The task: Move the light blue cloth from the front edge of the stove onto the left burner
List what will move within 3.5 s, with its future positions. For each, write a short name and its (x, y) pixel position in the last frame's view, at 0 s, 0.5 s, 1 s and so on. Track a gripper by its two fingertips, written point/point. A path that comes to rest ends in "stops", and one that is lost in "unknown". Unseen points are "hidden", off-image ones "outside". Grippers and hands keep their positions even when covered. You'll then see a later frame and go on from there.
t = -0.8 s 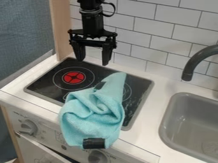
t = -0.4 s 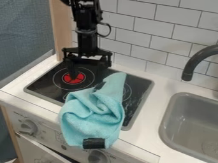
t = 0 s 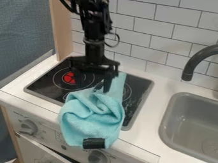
light blue cloth: (94, 113) (95, 112) (98, 109) (103, 98) (95, 91) (85, 87) (82, 86) (82, 86)
black robot gripper: (79, 87)/(106, 93) (84, 101)/(110, 103) (92, 97)/(116, 99) (94, 87)/(117, 87) (82, 81)/(105, 78) (70, 78)/(92, 74) (67, 67)/(90, 63) (66, 56)/(91, 52)

